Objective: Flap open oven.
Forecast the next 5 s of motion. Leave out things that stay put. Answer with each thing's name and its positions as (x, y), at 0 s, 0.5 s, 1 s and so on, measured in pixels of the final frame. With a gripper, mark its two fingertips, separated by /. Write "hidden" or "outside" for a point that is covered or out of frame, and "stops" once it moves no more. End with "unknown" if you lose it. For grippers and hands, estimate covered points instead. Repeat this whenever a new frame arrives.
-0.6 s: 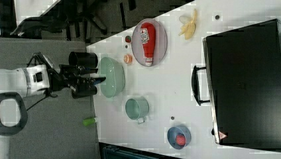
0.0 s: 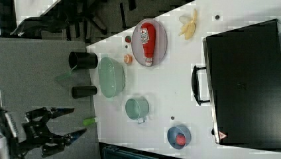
oven door with black handle: (208, 85) (208, 85) (208, 85) (208, 85) (208, 85) (208, 85) (208, 85) (208, 85) (206, 85) (202, 84) (200, 84)
robot gripper: (74, 110)/(86, 130) (93, 106)/(103, 120) (112, 102)/(119, 111) (131, 98)/(135, 101) (156, 94)/(160, 98) (180, 91)/(185, 94) (194, 89)/(199, 92) (200, 89)/(205, 91) (202, 88)/(206, 89) (193, 85)/(198, 86) (189, 86)/(194, 86)

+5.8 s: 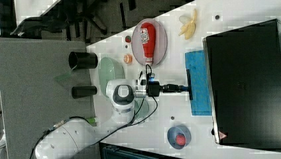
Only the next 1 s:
robot gripper: (186, 88)/(190, 89) (178, 83)/(182, 83) (173, 80)/(177, 79)

